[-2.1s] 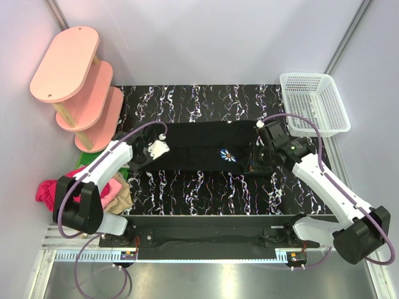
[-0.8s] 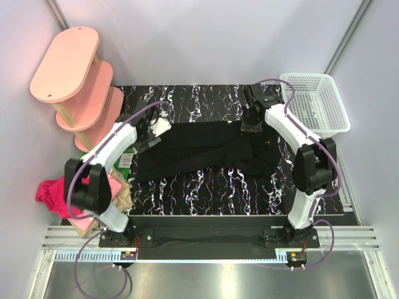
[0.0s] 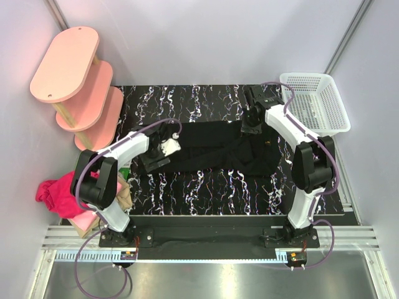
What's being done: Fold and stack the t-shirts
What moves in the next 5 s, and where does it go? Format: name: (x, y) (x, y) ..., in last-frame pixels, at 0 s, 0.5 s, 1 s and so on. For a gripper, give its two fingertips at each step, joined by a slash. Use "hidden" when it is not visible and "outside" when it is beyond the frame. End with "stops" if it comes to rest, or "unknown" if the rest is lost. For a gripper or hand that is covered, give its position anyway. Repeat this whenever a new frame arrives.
left gripper: (148, 171)/(169, 161) (151, 167)/(172, 157) (152, 174)/(173, 164) (153, 177)/(171, 168) (151, 179)/(163, 173) (147, 173)/(151, 171) (141, 167)/(144, 166) (145, 155)/(149, 154) (151, 145)/(161, 141) (157, 147)/(177, 139) (172, 155)/(193, 147)
right gripper: (249, 133)/(252, 133) (245, 152)/(248, 152) (245, 175)/(248, 175) (250, 185)/(253, 185) (251, 188)/(254, 188) (252, 183)/(255, 183) (252, 176)/(255, 176) (254, 159)/(257, 159) (250, 140)/(261, 141) (242, 135)/(262, 137) (244, 139)/(264, 140)

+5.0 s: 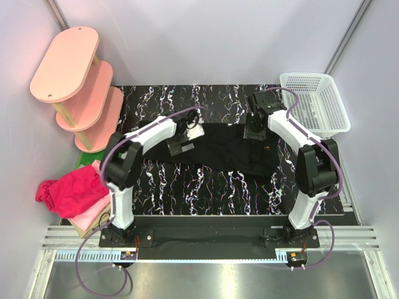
left gripper: (172, 155)/(193, 146) (171, 158)/(191, 150) (170, 159)/(189, 150) (169, 159)/(189, 151) (165, 159)/(186, 151) (173, 154)/(195, 146) (157, 160)/(177, 150) (156, 164)/(175, 154) (154, 164)/(174, 154) (151, 163)/(171, 153) (148, 162)/(168, 152)
right gripper: (244, 138)/(265, 140) (242, 141)/(259, 143) (246, 137)/(249, 137) (236, 108)/(241, 109) (242, 132)/(264, 134) (244, 141)/(266, 145) (248, 145)/(267, 149) (253, 143)/(270, 146) (262, 134)/(280, 140) (252, 139)/(271, 146) (242, 137)/(256, 143)

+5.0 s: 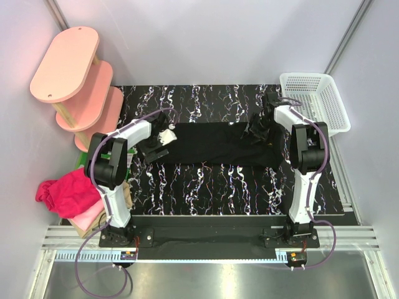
left gripper: (148, 162)/(168, 152) (152, 156)/(170, 144) (156, 151)/(173, 136) (154, 146)/(169, 130) (155, 144)/(168, 128) (146, 140)/(150, 137) (142, 141)/(146, 139) (138, 141)/(141, 138) (139, 143)/(155, 128) (158, 141)/(176, 126) (160, 145)/(178, 132)
right gripper: (242, 137)/(256, 143) (241, 137)/(255, 143) (241, 138)/(255, 143) (241, 138)/(255, 143) (241, 138)/(254, 143) (243, 139)/(250, 143) (243, 139)/(249, 143) (242, 140)/(249, 144) (243, 139)/(251, 142) (250, 120)/(261, 125) (249, 152)/(266, 156)

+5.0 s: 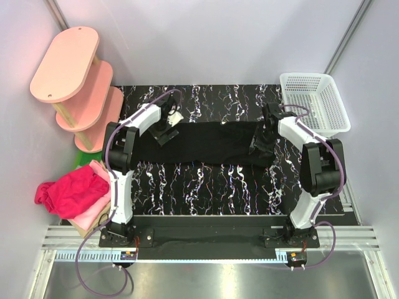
black t-shirt: (203, 143) (201, 143) (198, 145) (201, 155) (202, 155) (202, 155) (202, 155) (202, 155) (205, 150) (210, 146) (215, 142)
left gripper: (161, 145)/(178, 132) (157, 149)/(175, 136) (158, 166)/(178, 155) (172, 178)/(193, 167) (192, 158)/(204, 135) (146, 130)/(145, 116) (161, 161)/(169, 144) (165, 178)/(184, 164) (169, 176)/(188, 164) (155, 163)/(167, 147) (141, 150)/(146, 129)
right gripper: (249, 153)/(266, 156) (248, 148)/(262, 153) (250, 125)/(261, 129) (254, 113)/(262, 117) (258, 98)/(268, 102) (193, 129)/(210, 131) (217, 137)/(239, 136) (222, 133)/(240, 136) (225, 128)/(237, 134) (207, 150)/(220, 158) (188, 172)/(203, 181)

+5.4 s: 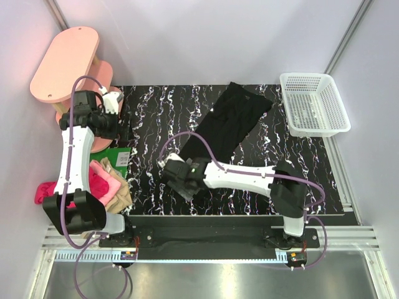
black t-shirt: (219, 138) (219, 138) (219, 138) (219, 139) (218, 139) (217, 142) (215, 146) (214, 148) (215, 146) stops
left gripper: (130, 140)/(129, 116) (134, 141)/(132, 118) (135, 142)/(133, 118) (135, 142)/(133, 119) (135, 143)/(133, 119) (135, 143)/(133, 119) (135, 143)/(133, 119) (135, 143)/(133, 119) (133, 145)/(133, 122) (133, 148)/(134, 124) (134, 149)/(134, 125)
right gripper: (174, 189)/(190, 200) (163, 201)/(179, 210) (161, 197)/(177, 205) (166, 192)/(178, 199) (173, 191)/(180, 195) (181, 185)/(187, 187) (190, 178)/(196, 177) (199, 168)/(205, 165) (206, 152)/(213, 150) (207, 140)/(220, 135) (207, 121)/(224, 117)

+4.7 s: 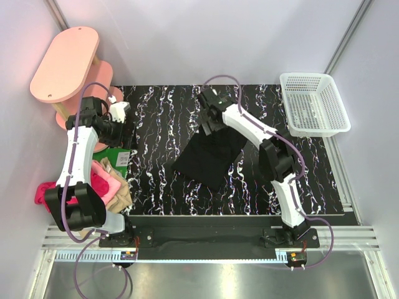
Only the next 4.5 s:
right gripper: (207, 135)/(223, 128) (204, 135)/(221, 134) (208, 146)/(224, 149) (217, 141)/(232, 145) (217, 142)/(231, 146) (213, 142)/(224, 147) (208, 143)/(218, 147) (206, 143)/(215, 148) (209, 150)/(218, 155) (212, 156)/(220, 162)

